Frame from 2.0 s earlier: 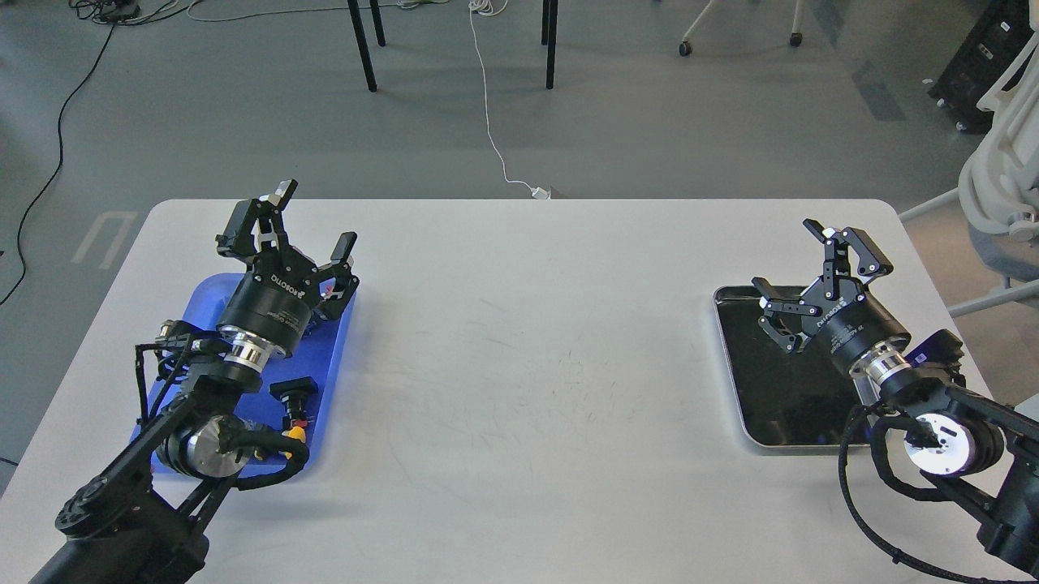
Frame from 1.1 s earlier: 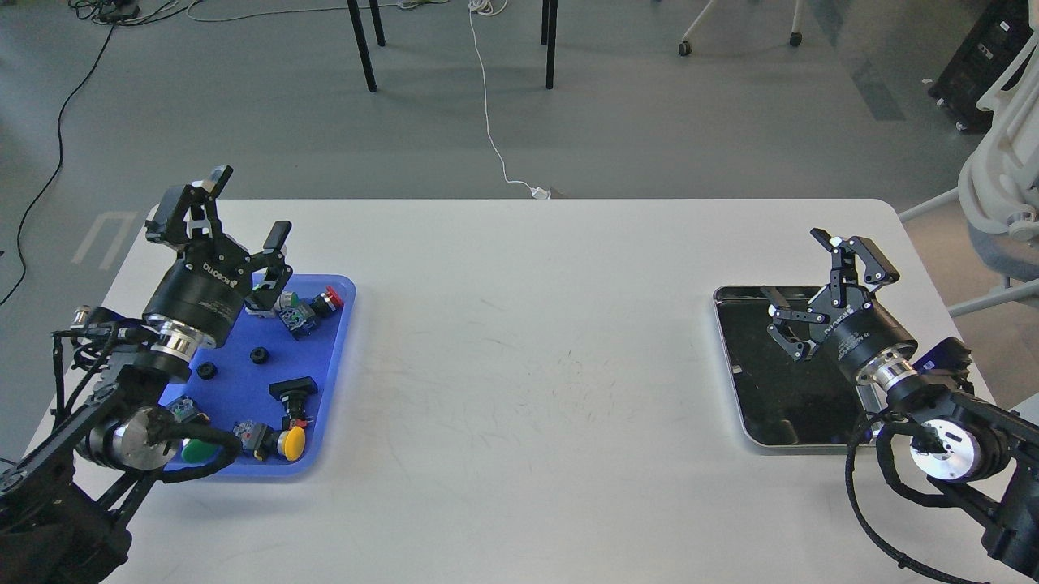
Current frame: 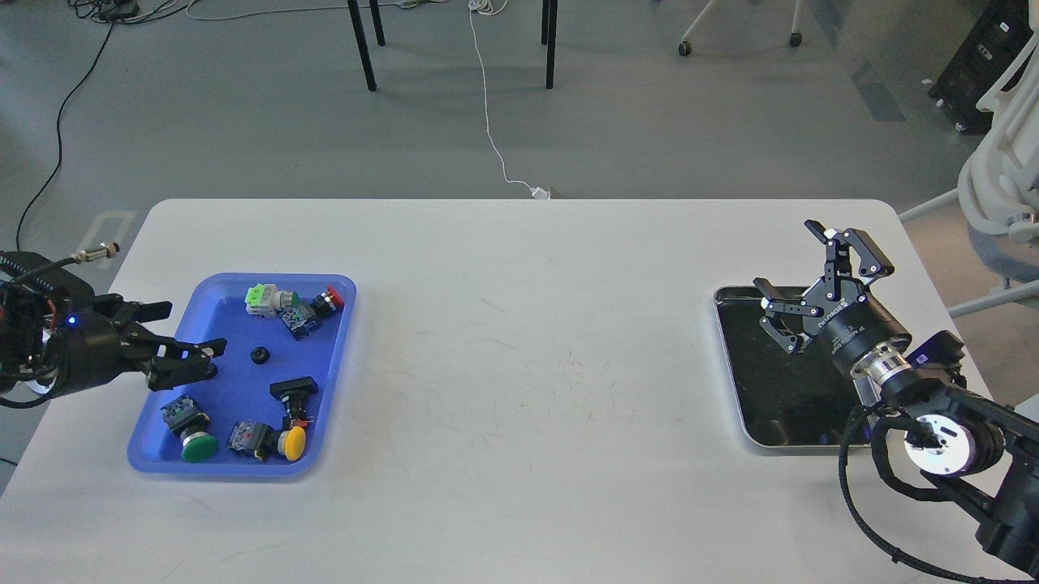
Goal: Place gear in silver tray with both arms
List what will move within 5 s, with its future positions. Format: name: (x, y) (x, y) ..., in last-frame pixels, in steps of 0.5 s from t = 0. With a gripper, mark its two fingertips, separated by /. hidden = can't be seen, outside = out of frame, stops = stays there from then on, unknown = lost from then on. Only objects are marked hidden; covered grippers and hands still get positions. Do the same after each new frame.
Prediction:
small black gear: (208, 370) hidden (208, 370) (208, 370) (220, 321) (378, 290) (541, 348) (591, 398) (546, 381) (558, 381) (557, 387)
robot's left gripper: (223, 343)/(179, 315) (233, 362)/(196, 337) (226, 380)/(193, 358) (218, 379)/(209, 373) (231, 336)/(225, 332) (365, 270)/(360, 264) (549, 338)/(546, 330) (605, 399)/(602, 391) (558, 372)/(555, 365) (572, 370)/(569, 363) (571, 384)/(566, 374)
robot's right gripper: (809, 223)/(761, 276) (814, 222)/(765, 275) (814, 223)/(766, 275) (815, 223)/(766, 275) (815, 220)/(766, 273) (824, 119)/(768, 179) (823, 24)/(768, 96) (792, 23)/(746, 97) (795, 30)/(750, 103) (791, 38)/(748, 111) (793, 39)/(750, 111)

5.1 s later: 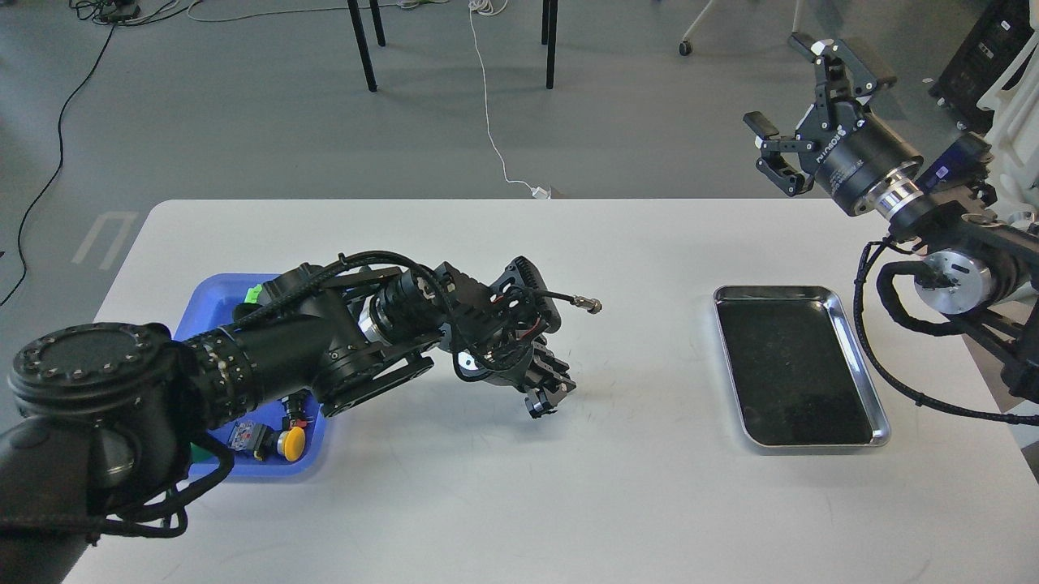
small black gear: (557, 388) (560, 388) (560, 388) (560, 388) (560, 388) hidden (560, 388) (560, 387) (578, 367) (661, 307) (806, 333)
robot's left gripper: (569, 388)/(564, 376) (583, 414)/(560, 360) (532, 246)/(500, 260) (277, 113)/(325, 170) (264, 108)/(319, 165) (262, 121)/(318, 177) (259, 128)/(315, 183) (253, 130)/(309, 184) (254, 131)/(311, 185) (262, 129)/(319, 184) (271, 128)/(329, 183)
robot's right gripper: (793, 39)/(750, 111) (797, 39)/(754, 111) (755, 108)/(745, 169) (611, 274)/(655, 269) (527, 368)/(556, 319) (537, 402)/(563, 358) (545, 407)/(561, 379) (550, 400)/(556, 390) (542, 378)/(548, 368) (644, 313)/(651, 303) (797, 335)/(806, 327)

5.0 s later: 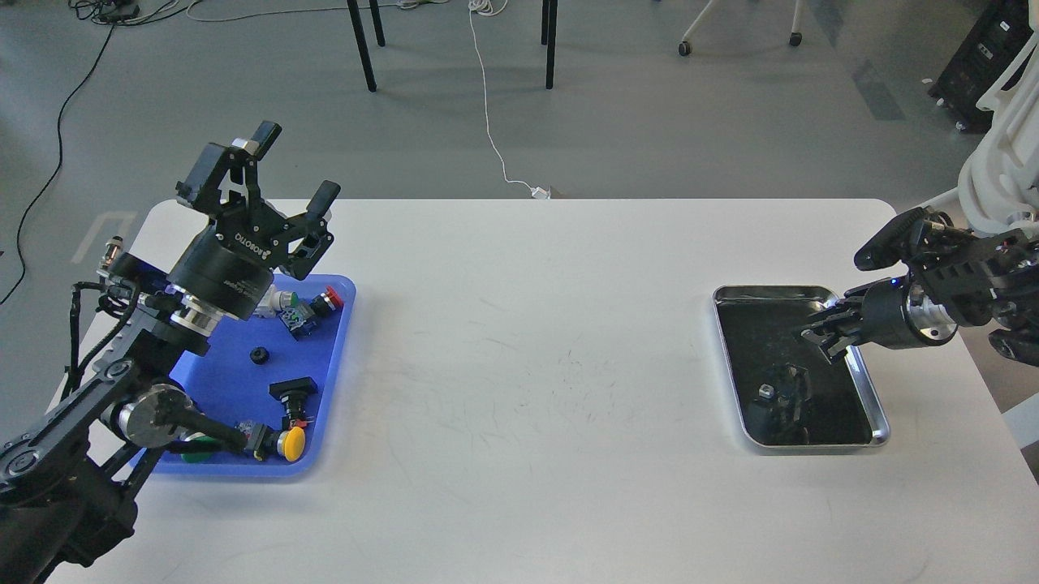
small black gear: (812, 334) (776, 344) stops
robot's left gripper: (272, 128)/(330, 183) (284, 132)/(342, 187) (281, 131)/(338, 185) (284, 132)/(342, 187) (294, 138)/(353, 190) (313, 162)/(362, 216) (308, 165)/(357, 219) (260, 147)/(306, 205) (256, 251)/(217, 260) (276, 353)/(232, 322) (281, 357)/(247, 338)
robot's right gripper: (798, 335)/(807, 327) (771, 349)/(782, 339) (767, 349)/(807, 314) (718, 189)/(760, 196) (794, 97)/(765, 158) (792, 160)/(746, 213) (781, 192)/(733, 244) (770, 202)/(723, 254) stops

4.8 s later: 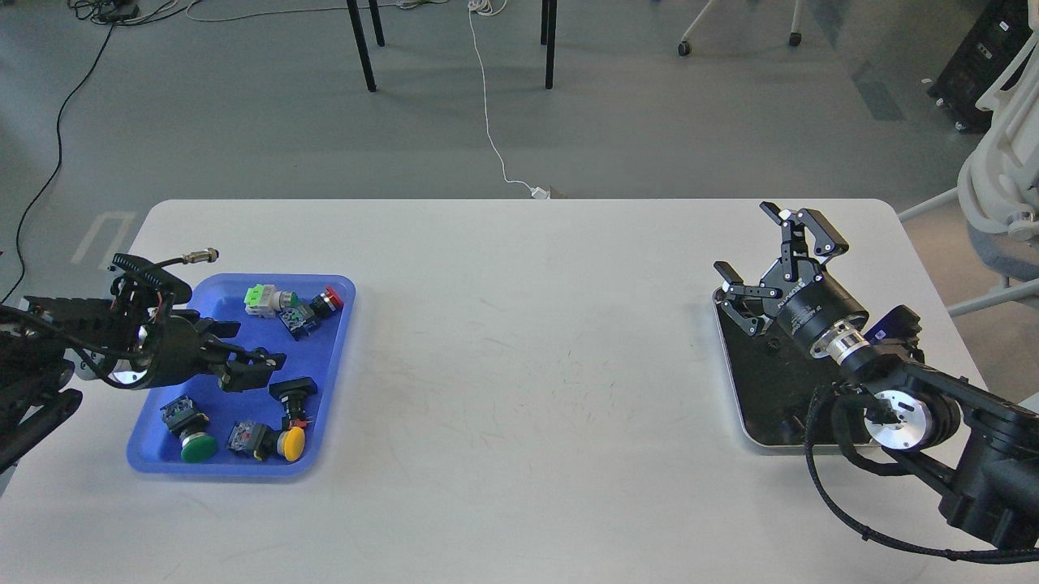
small black gear: (260, 354) (260, 354) hidden hidden (558, 342) (565, 360) (552, 380) (560, 393) stops
robot's left gripper: (283, 357)/(243, 332) (274, 359)/(256, 349) (269, 345)/(262, 340) (348, 261)/(341, 255) (539, 315)/(534, 306) (603, 373)/(598, 363) (564, 376)/(559, 366) (576, 394)/(571, 383) (584, 417)/(564, 372) (588, 303)/(549, 289) (334, 152)/(368, 207)
robot's right gripper: (763, 206)/(720, 260) (765, 206)/(722, 260) (768, 204)/(725, 258) (788, 143)/(740, 202) (756, 26)/(714, 101) outside/(679, 58) outside/(666, 78) (692, 6)/(668, 85) (700, 5)/(676, 84) (747, 52)/(722, 127) (676, 214)/(692, 258)

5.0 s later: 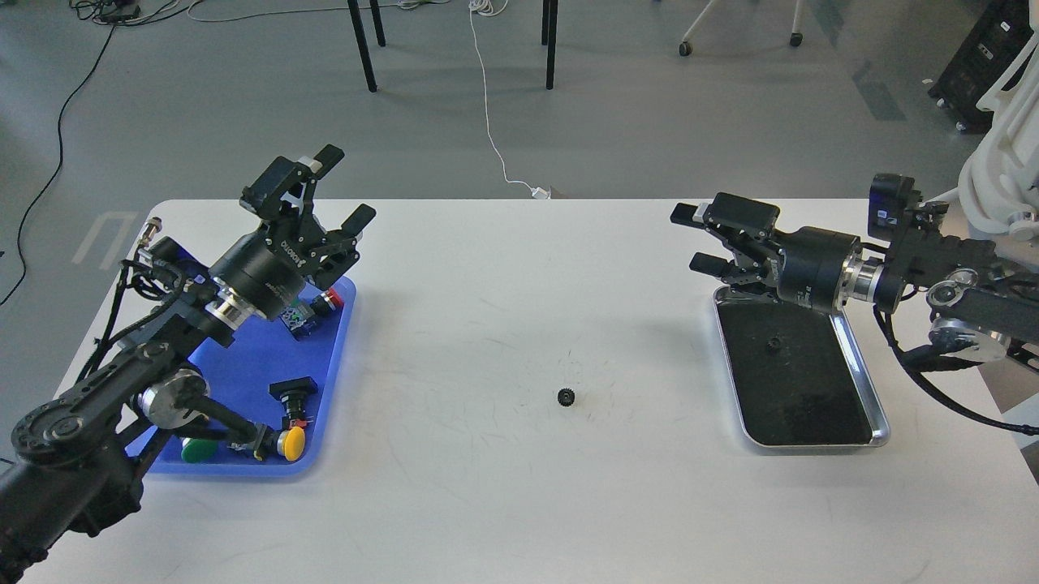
small black gear: (567, 396) (567, 396) (567, 396) (567, 396) (567, 396) (567, 396) (567, 397) (599, 342) (759, 354) (798, 390) (798, 397)
robot's left gripper: (327, 153)/(364, 207) (273, 162)/(323, 214) (268, 166)/(319, 218) (265, 167)/(317, 218) (268, 166)/(321, 218) (265, 165)/(319, 216) (268, 165)/(322, 217) (268, 165)/(322, 217) (276, 165)/(330, 217) stops
robot's right gripper: (673, 221)/(692, 264) (573, 338)/(616, 322) (544, 409)/(574, 364) (544, 418)/(568, 373) (548, 418)/(568, 382) (552, 418)/(567, 391) (555, 411)/(562, 399) (567, 362)/(575, 350) (765, 347)/(775, 336) (794, 390)/(806, 379) (770, 385)/(809, 352)

